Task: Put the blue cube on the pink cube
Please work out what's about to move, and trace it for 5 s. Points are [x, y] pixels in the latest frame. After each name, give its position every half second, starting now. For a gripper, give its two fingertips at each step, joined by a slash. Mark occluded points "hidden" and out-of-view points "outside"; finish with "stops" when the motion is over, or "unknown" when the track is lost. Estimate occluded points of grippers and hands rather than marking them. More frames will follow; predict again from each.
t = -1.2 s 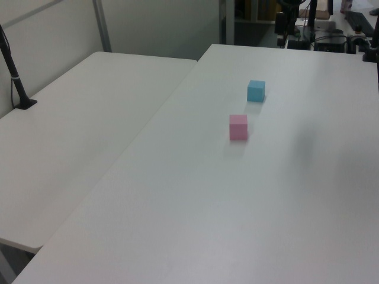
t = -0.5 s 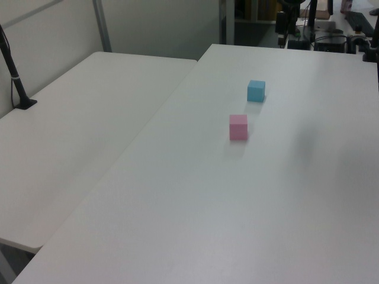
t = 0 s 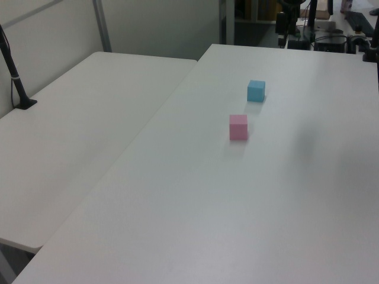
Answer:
blue cube: [256, 91] [256, 91] [256, 91] [256, 91] [256, 91] [256, 91] [256, 91] [256, 91] [253, 87] [245, 81] [237, 92]
gripper: [291, 35]/[282, 45] [291, 35]/[282, 46] [290, 36]/[281, 47] [288, 28]/[278, 39] [280, 45]/[272, 57] [273, 66]/[266, 79] [262, 79]/[254, 92] [261, 82]/[254, 95] [259, 87]/[255, 95] [250, 71]/[245, 78] [238, 88]/[234, 96]

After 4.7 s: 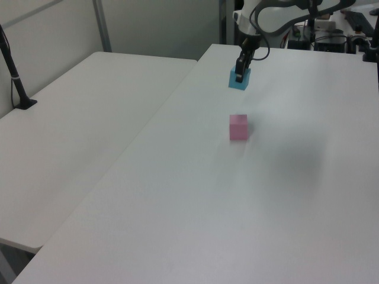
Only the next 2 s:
blue cube: [239, 79] [235, 101] [240, 107] [240, 111] [240, 111]
gripper: [244, 74]/[239, 81] [239, 97]/[236, 106] [244, 103]/[241, 112] [245, 100]/[240, 115] [248, 89]/[240, 103]

